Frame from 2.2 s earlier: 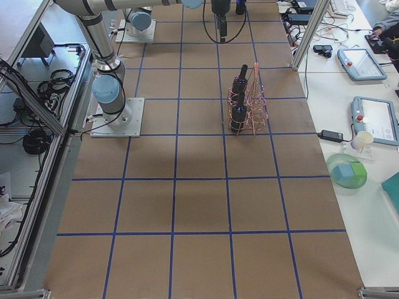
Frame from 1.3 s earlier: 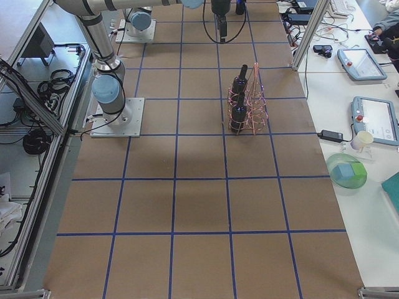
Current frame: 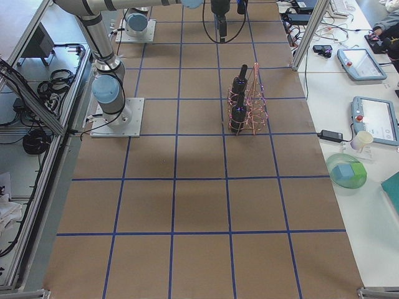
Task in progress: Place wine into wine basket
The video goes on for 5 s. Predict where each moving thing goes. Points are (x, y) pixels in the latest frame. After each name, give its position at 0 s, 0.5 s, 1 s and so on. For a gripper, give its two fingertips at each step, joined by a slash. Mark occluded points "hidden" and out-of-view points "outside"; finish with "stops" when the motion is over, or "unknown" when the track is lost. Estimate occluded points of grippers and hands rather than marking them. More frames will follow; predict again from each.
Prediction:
dark wine bottle: (241, 2) (235, 13) (228, 23) (223, 32) (219, 36) (215, 38) (214, 39) (213, 40) (213, 41) stops
robot's left gripper: outside outside (225, 5)/(226, 7) (222, 15)/(223, 18) (218, 19)/(218, 22) (215, 21)/(215, 24) (215, 23)/(215, 26) stops

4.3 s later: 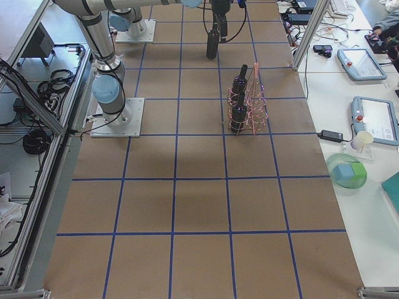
robot's left gripper: (214, 26)/(214, 29) (214, 26)/(214, 29) (212, 18)/(211, 26) (216, 3)/(216, 10) outside outside outside outside outside stops
robot's right gripper: (222, 30)/(224, 42) (221, 29)/(222, 40) (221, 28)/(221, 40) (221, 29)/(221, 40) (219, 25)/(219, 37) (215, 19)/(213, 29) (215, 14)/(212, 24) (216, 16)/(213, 26) (218, 21)/(215, 31) (215, 23)/(214, 31) (213, 24)/(212, 30)

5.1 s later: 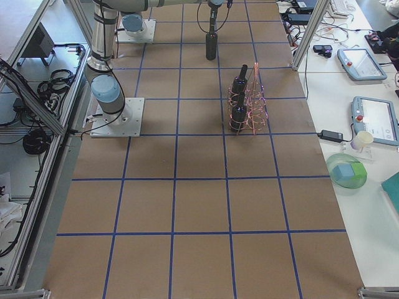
dark wine bottle: (211, 42) (212, 45) (213, 48) (214, 51) (215, 68) (227, 78) (237, 84) (239, 88) (240, 91) (241, 97) (240, 104)
robot's right gripper: (213, 24)/(212, 30) (212, 26)/(211, 29) (215, 23)/(214, 26) (217, 29)/(216, 33) (218, 44)/(219, 48) (231, 57)/(232, 62) (241, 61)/(242, 66) (245, 63)/(246, 68) (244, 66)/(245, 71) (243, 70)/(245, 76) (240, 80)/(242, 85)

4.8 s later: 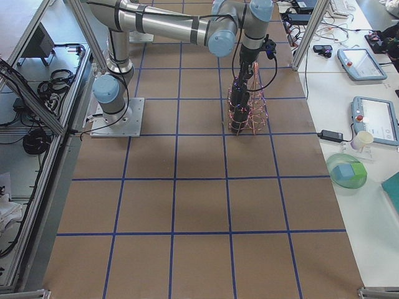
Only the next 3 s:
robot's right gripper: (242, 76)/(243, 81) (239, 82)/(241, 87) (236, 70)/(240, 82) (220, 41)/(223, 54) (218, 30)/(220, 41) (223, 33)/(224, 45) (222, 32)/(222, 44)

